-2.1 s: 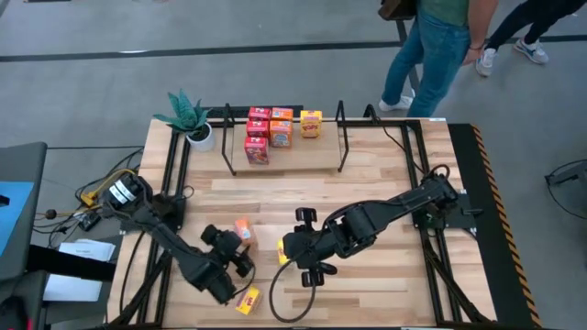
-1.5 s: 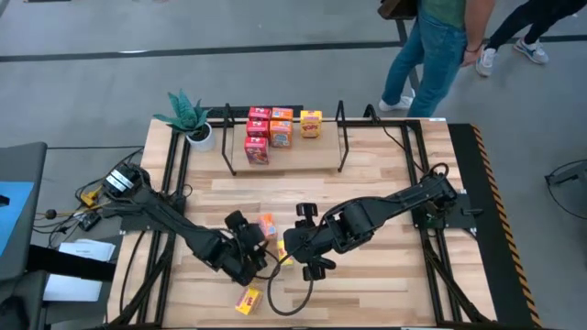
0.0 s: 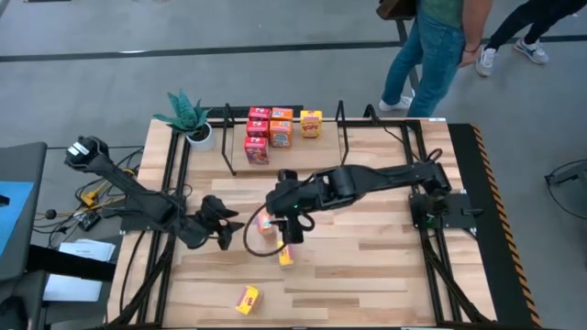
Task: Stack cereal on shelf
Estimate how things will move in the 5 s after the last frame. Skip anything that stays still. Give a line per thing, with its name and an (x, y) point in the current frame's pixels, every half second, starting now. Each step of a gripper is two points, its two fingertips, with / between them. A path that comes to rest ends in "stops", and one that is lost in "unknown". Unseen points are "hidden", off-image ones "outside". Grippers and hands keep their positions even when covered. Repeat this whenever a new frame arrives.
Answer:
robot's left gripper: (240, 214)/(246, 224) (254, 226)/(254, 226) (270, 229)/(270, 229) (286, 228)/(286, 228) (266, 232)/(267, 233) (236, 215)/(240, 226) (229, 212)/(236, 224) stops
robot's right gripper: (270, 225)/(269, 204) (275, 221)/(274, 200) (280, 220)/(281, 199) (286, 215)/(290, 195) (279, 218)/(284, 198) (269, 228)/(274, 210) (273, 220)/(280, 204) (271, 224)/(277, 208) (274, 220)/(281, 203) (273, 216)/(282, 201) (274, 213)/(282, 197)

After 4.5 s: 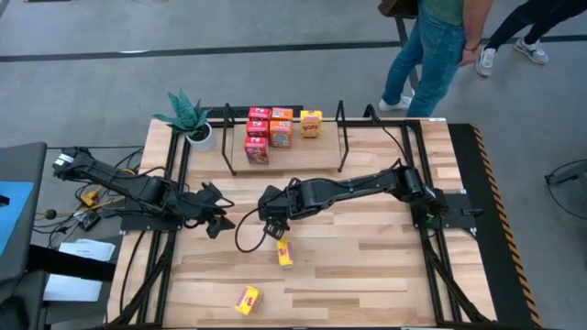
robot's right gripper: (273, 216)/(282, 201) (274, 213)/(282, 197) (278, 227)/(281, 209) (281, 229)/(286, 209) (272, 217)/(282, 196) (268, 217)/(280, 196) (269, 218)/(281, 198) stops

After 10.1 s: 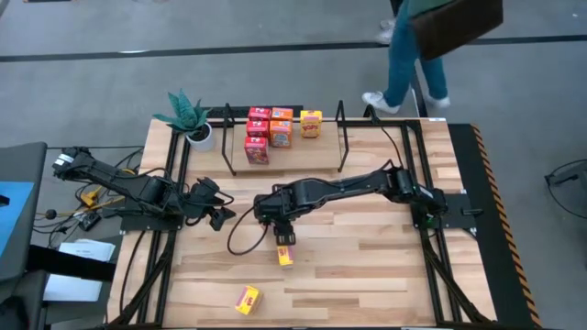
orange cereal box: (273, 215) (271, 212) (271, 203) (277, 170) (279, 154) stops
robot's right gripper: (277, 228)/(276, 211) (275, 223)/(274, 212) (279, 206)/(278, 198) (286, 168)/(287, 159) (285, 155)/(286, 147) (283, 154)/(284, 146) (284, 155)/(285, 145) (284, 154)/(285, 141) (294, 150)/(295, 134) (301, 223)/(293, 205) (294, 255)/(281, 241)

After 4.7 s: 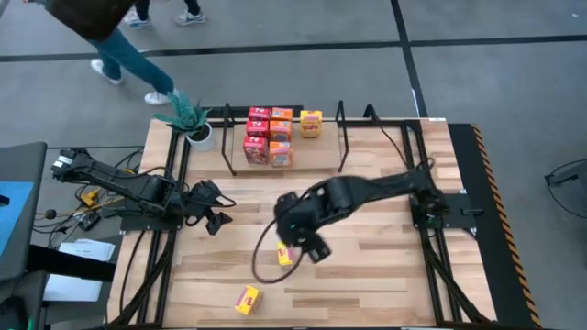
yellow cereal box: (285, 253) hidden hidden hidden hidden (285, 255) (285, 255) hidden (306, 161) (310, 147) (309, 146)
robot's right gripper: (296, 244)/(287, 227) (293, 255)/(279, 244) (293, 255)/(277, 247) (290, 255)/(274, 250) (292, 256)/(275, 251) (292, 257)/(276, 253) (295, 252)/(280, 247) (297, 242)/(286, 234) (307, 183)/(303, 174) (315, 148)/(314, 138) (310, 145)/(310, 135)

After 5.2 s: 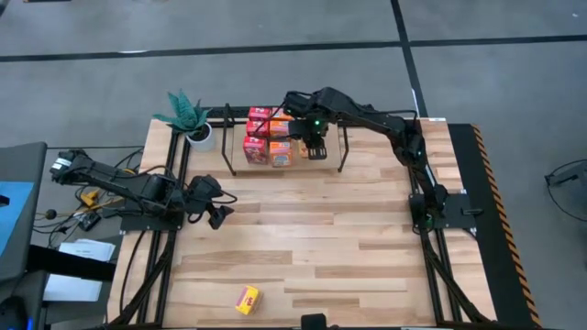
yellow cereal box: (248, 300) (248, 300) (248, 300) (248, 300) (248, 300) (248, 300) (248, 300) (255, 298) (270, 272) (286, 244) (303, 215)
robot's left gripper: (225, 196)/(235, 209) (224, 192)/(236, 204) (224, 191)/(236, 203) (224, 191)/(236, 203) (225, 200)/(234, 213) (210, 259)/(214, 270) (206, 311)/(215, 328) (245, 303)/(252, 319) (277, 260)/(283, 275) (289, 217)/(296, 230) (281, 216)/(289, 228)
robot's right gripper: (312, 147)/(311, 137) (312, 139)/(312, 129) (314, 144)/(313, 135) (315, 146)/(314, 132) (318, 138)/(318, 123) (326, 145)/(327, 127) (333, 180)/(330, 160) (334, 197)/(331, 176) (335, 205)/(332, 184) (324, 210)/(317, 191) (309, 199)/(302, 182)

